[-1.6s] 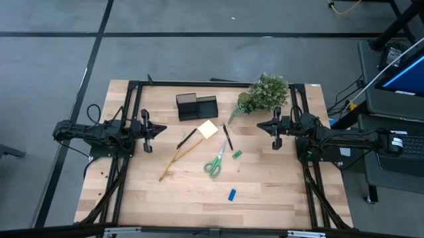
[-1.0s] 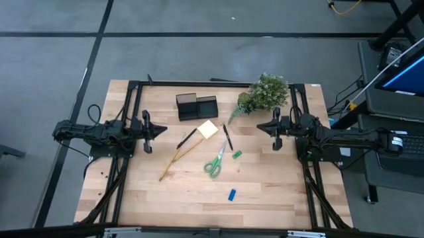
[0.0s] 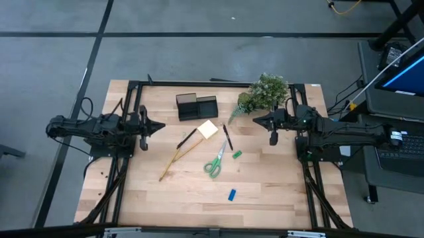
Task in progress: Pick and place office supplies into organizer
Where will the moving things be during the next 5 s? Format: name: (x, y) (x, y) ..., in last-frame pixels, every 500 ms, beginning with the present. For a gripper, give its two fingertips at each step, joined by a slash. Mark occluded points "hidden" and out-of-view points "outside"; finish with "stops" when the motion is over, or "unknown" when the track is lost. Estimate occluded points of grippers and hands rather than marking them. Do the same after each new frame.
robot's left gripper: (166, 125)/(166, 126) (172, 134)/(172, 134) (177, 135)/(177, 135) (178, 141)/(178, 141) stops
robot's right gripper: (253, 120)/(253, 120) (252, 130)/(252, 130) (252, 132)/(252, 132) (244, 143)/(244, 143) (240, 146)/(240, 146) (238, 147)/(238, 146) (239, 152)/(237, 146) (242, 157)/(239, 150) (240, 159)/(238, 152) stops

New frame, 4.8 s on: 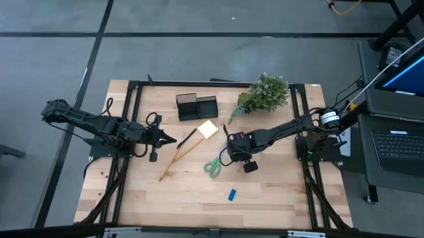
robot's right gripper: (239, 156)/(239, 155) (239, 156)/(239, 156) (237, 154)/(237, 154) (235, 153)/(235, 153) (229, 152)/(229, 152) (232, 152)/(232, 151) (234, 155)/(235, 150) (234, 160)/(239, 154) (232, 164)/(238, 159) stops

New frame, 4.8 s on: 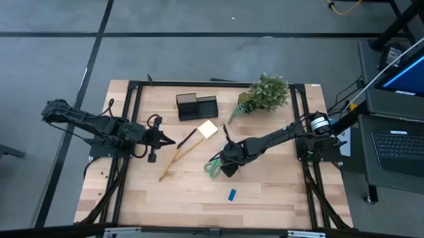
robot's right gripper: (232, 166)/(238, 161) (232, 166)/(237, 161) (234, 164)/(240, 159) (237, 162)/(241, 158) (237, 162)/(240, 158) (234, 161)/(236, 158) (234, 161)/(236, 159) (232, 161)/(234, 158) (223, 154)/(225, 151) (213, 144)/(215, 141) (207, 136)/(208, 133)

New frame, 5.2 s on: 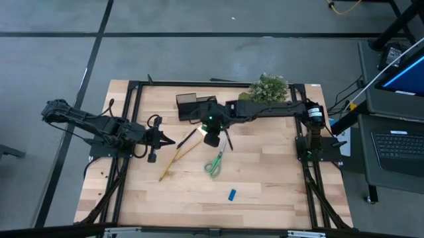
green eraser: (205, 128) (198, 120) (194, 112) (192, 106) (189, 108) (188, 111) stops
robot's right gripper: (206, 131)/(207, 128) (199, 122)/(200, 119) (195, 115)/(195, 112) (192, 108)/(192, 105) (191, 112)/(191, 109) (190, 115)/(190, 112) (189, 115)/(189, 112) (191, 113)/(191, 110) stops

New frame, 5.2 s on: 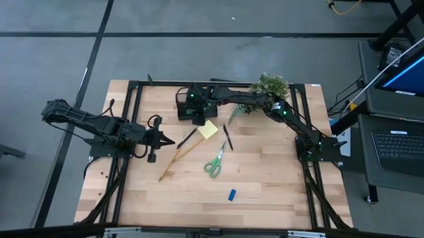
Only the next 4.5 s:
robot's left gripper: (175, 143)/(175, 143) (175, 143)/(175, 143) (175, 143)/(175, 143) (175, 143)/(175, 143) (174, 143)/(174, 143) (172, 144)/(172, 144) (171, 148)/(171, 148) (174, 149)/(174, 149) (178, 147)/(178, 147) (172, 155)/(172, 155)
robot's right gripper: (192, 116)/(193, 109) (191, 119)/(192, 112) (190, 117)/(190, 117) (185, 115)/(185, 115) (193, 118)/(193, 118) (194, 123)/(194, 123) (193, 132)/(193, 132) (208, 132)/(208, 132) (227, 133)/(227, 133) (229, 134)/(229, 133)

